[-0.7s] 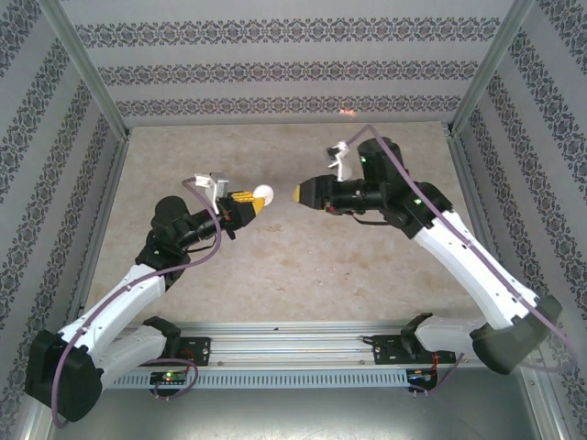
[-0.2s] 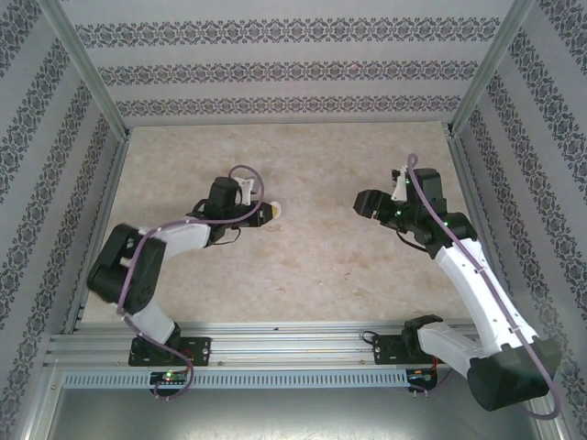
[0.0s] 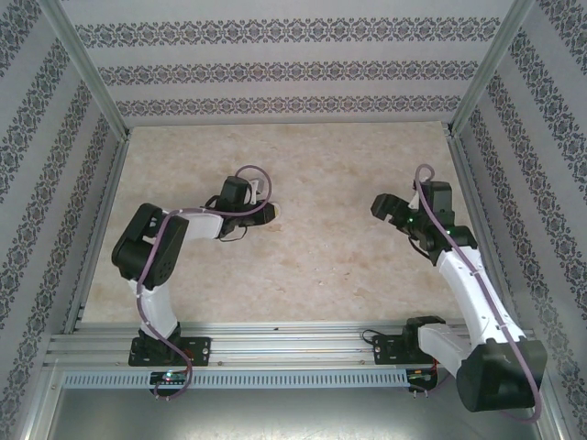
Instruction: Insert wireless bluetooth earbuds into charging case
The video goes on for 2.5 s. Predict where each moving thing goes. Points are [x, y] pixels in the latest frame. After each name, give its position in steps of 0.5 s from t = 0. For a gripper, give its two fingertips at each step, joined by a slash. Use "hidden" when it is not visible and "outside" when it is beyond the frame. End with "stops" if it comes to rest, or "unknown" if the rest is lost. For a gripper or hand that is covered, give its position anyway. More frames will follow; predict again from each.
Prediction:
robot's left gripper: [273, 211]/[275, 211] [255, 201]/[272, 201] [195, 191]/[227, 192] [181, 213]/[213, 215] [175, 195]/[207, 195] unknown
robot's right gripper: [377, 202]/[404, 216] [401, 202]/[435, 210] [393, 216]/[426, 221] [390, 204]/[421, 208] [383, 197]/[414, 199] unknown

